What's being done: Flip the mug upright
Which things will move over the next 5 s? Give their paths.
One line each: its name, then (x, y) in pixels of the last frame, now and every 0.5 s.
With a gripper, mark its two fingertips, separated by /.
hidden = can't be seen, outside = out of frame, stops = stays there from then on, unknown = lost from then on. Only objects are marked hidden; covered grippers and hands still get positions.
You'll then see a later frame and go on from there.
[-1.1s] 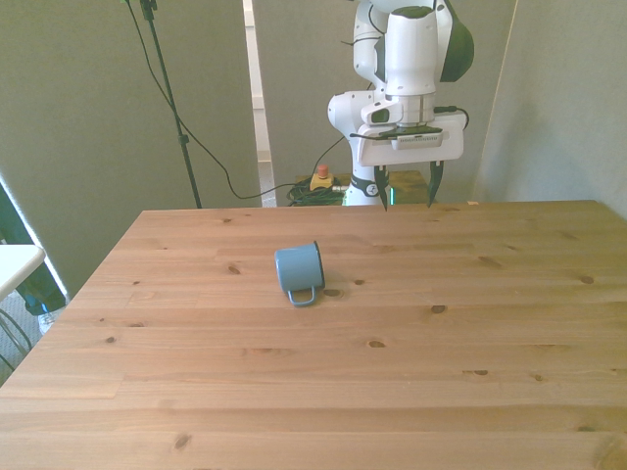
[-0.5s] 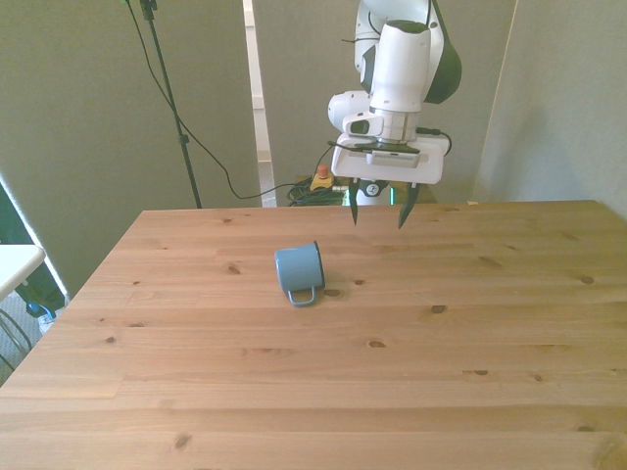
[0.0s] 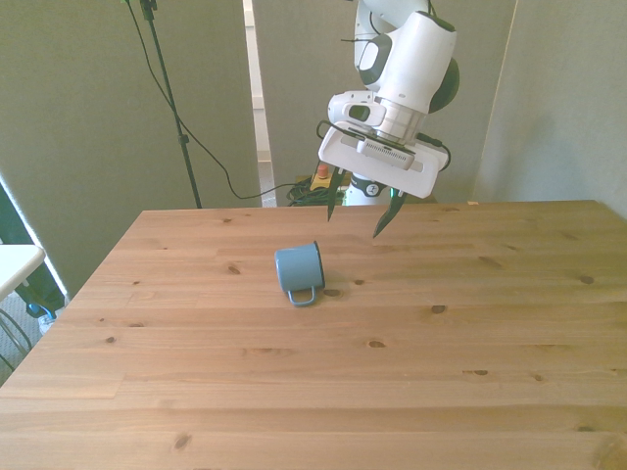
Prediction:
blue enamel mug: (300, 271) (300, 271) (300, 271) (300, 271) (300, 271) (299, 272) (299, 272) (296, 274) (294, 277) (300, 281) (319, 268)
gripper: (331, 218)/(373, 233) (319, 221)/(356, 242) (301, 230)/(336, 254) (289, 229)/(322, 258) (281, 229)/(312, 259) (275, 233)/(305, 263) (274, 235)/(305, 266) (280, 243)/(302, 265) (288, 248)/(300, 260) (293, 250)/(305, 262) (310, 239)/(310, 239)

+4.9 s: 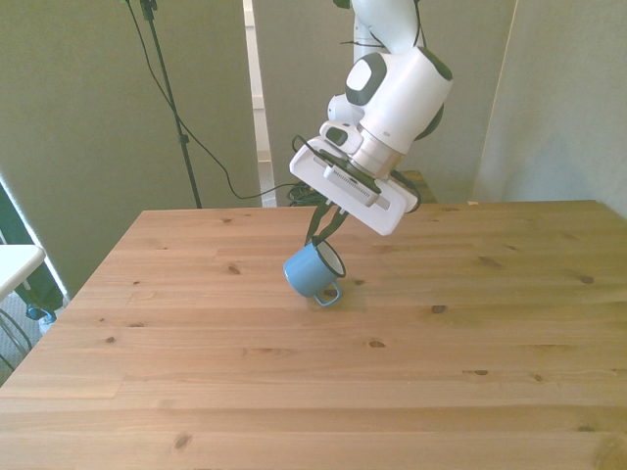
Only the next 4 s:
blue enamel mug: (315, 271) (341, 260) (380, 266) (409, 271) (432, 282) (439, 284) stops
gripper: (310, 244)/(310, 244) (329, 234)/(329, 234) (360, 245)/(360, 245) (388, 255)/(388, 255) (408, 268)/(408, 268) (416, 271)/(416, 271) (417, 271)/(417, 271) (407, 268)/(423, 266) (369, 210)/(406, 207)

